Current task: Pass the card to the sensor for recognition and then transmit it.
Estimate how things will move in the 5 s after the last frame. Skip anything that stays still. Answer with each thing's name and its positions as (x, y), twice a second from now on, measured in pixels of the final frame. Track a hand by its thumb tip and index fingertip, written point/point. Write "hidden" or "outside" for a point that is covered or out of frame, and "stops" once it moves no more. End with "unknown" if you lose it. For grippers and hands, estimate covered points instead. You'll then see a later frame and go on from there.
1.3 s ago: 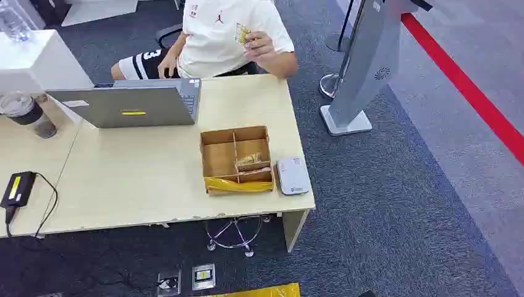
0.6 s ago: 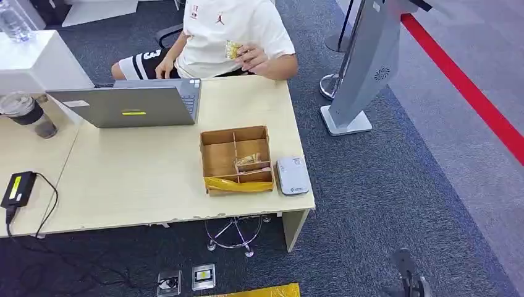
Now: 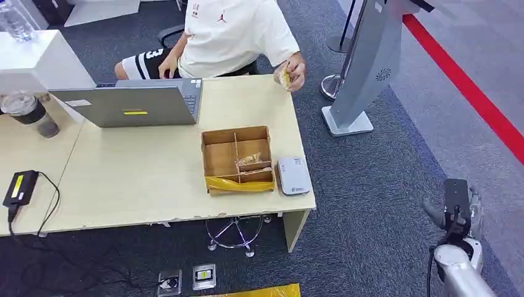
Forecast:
yellow card: (284, 79) (281, 74) (279, 68) (276, 63) (261, 87) (251, 111) (257, 128) (266, 117) (277, 121) (318, 143) (319, 161)
robot hand: (425, 200)/(472, 189) (373, 177)/(415, 142) (320, 155)/(358, 96) (268, 132)/(300, 50) (259, 133)/(280, 60) (252, 135)/(264, 69) (256, 139)/(263, 79) (264, 121)/(261, 112) (271, 126)/(269, 117) (318, 148)/(318, 139) (318, 167)/(318, 159)
human hand on the right: (280, 73)/(287, 70) (277, 66)/(281, 64) (275, 58)/(274, 58) (272, 51)/(267, 53) (256, 75)/(251, 78) (245, 98)/(239, 103) (250, 116)/(245, 121) (258, 111)/(253, 116) (224, 70)/(219, 76) (213, 68)/(208, 70) (212, 74)/(207, 75)

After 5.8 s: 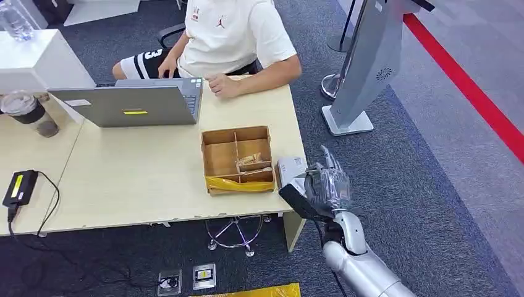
yellow card: (308, 173) (300, 178) (298, 174) (296, 170) (295, 169) (298, 176) (298, 169) (307, 119) (277, 90) (242, 94) hidden
robot hand: (309, 178)/(308, 171) (299, 183)/(296, 176) (297, 179)/(294, 171) (295, 175)/(293, 167) (294, 174)/(293, 166) (297, 180)/(294, 173) (299, 174)/(295, 165) (309, 125)/(303, 115) (278, 96)/(274, 85) (248, 103)/(244, 93) (249, 115)/(245, 96)
human hand on the right: (211, 78)/(206, 79) (210, 79)/(205, 80) (210, 79)/(205, 80) (210, 79)/(205, 81) (210, 80)/(205, 81) (210, 80)/(204, 81) (210, 80)/(204, 81) (244, 67)/(238, 82) (250, 68)/(245, 86) (239, 80)/(238, 96) (249, 85)/(247, 99)

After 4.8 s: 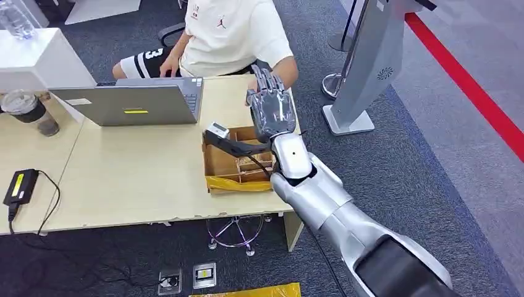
robot hand: (252, 109)/(247, 102) (245, 123)/(242, 86) (230, 147)/(222, 89) (216, 187)/(196, 138) (230, 200)/(211, 157) (241, 196)/(224, 155) (248, 191)/(234, 152) (250, 178)/(243, 159) (250, 171)/(247, 164) (251, 169)/(248, 162) (251, 166)/(248, 158)
human hand on the right: (251, 84)/(248, 99) (246, 86)/(244, 98) (239, 91)/(237, 99) (207, 53)/(204, 58) (206, 62)/(203, 66) (206, 62)/(203, 67) (206, 62)/(203, 67) (206, 62)/(203, 67) (206, 60)/(203, 64) (214, 61)/(210, 67) (228, 67)/(222, 73)

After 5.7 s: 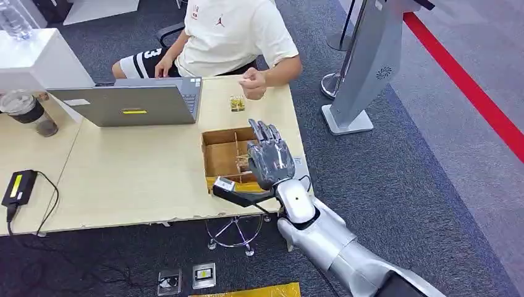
yellow card: (249, 157) (240, 112) (214, 102) (201, 100) (198, 101) (200, 103) (204, 103) (210, 100) (215, 97) (219, 95) (228, 93)
robot hand: (251, 162)/(249, 153) (241, 124)/(242, 112) (220, 117)/(221, 104) (207, 113)/(207, 100) (204, 113)/(204, 100) (205, 115)/(205, 102) (208, 112)/(208, 101) (214, 106)/(214, 97) (216, 103)/(216, 94) (219, 100)/(218, 91) (227, 98)/(225, 88)
human hand on the right: (246, 74)/(239, 82) (235, 59)/(225, 73) (219, 56)/(208, 74) (208, 30)/(193, 45) (198, 1)/(185, 6) (195, 1)/(189, 1) outside (205, 38)/(201, 41) (209, 23)/(205, 26) (213, 8)/(209, 11) (214, 2)/(209, 5)
human hand on the left: (165, 76)/(157, 77) (165, 76)/(157, 78) (165, 76)/(157, 78) (165, 76)/(157, 78) (170, 75)/(162, 77) (179, 69)/(172, 74) (185, 59)/(180, 67) (189, 54)/(186, 61) (192, 56)/(188, 63) stops

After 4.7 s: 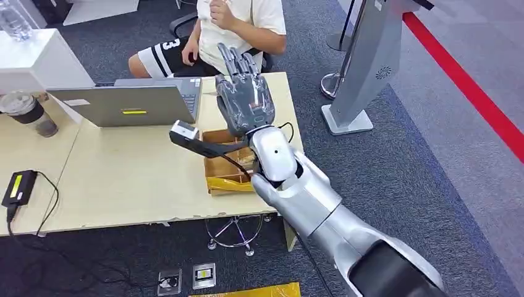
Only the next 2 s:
yellow card: (221, 94) (233, 93) (246, 90) hidden hidden
robot hand: (219, 98)/(219, 89) (232, 98)/(230, 88) (246, 95)/(244, 85) (259, 94)/(258, 84) (264, 95)/(262, 75)
human hand on the right: (215, 2)/(210, 5) (214, 2)/(209, 5) (234, 61)/(228, 76) (247, 75)/(245, 87) (251, 76)/(248, 87)
human hand on the left: (195, 58)/(191, 65) (193, 57)/(189, 63) (193, 59)/(189, 64) (192, 64)/(186, 66) (182, 68)/(178, 71)

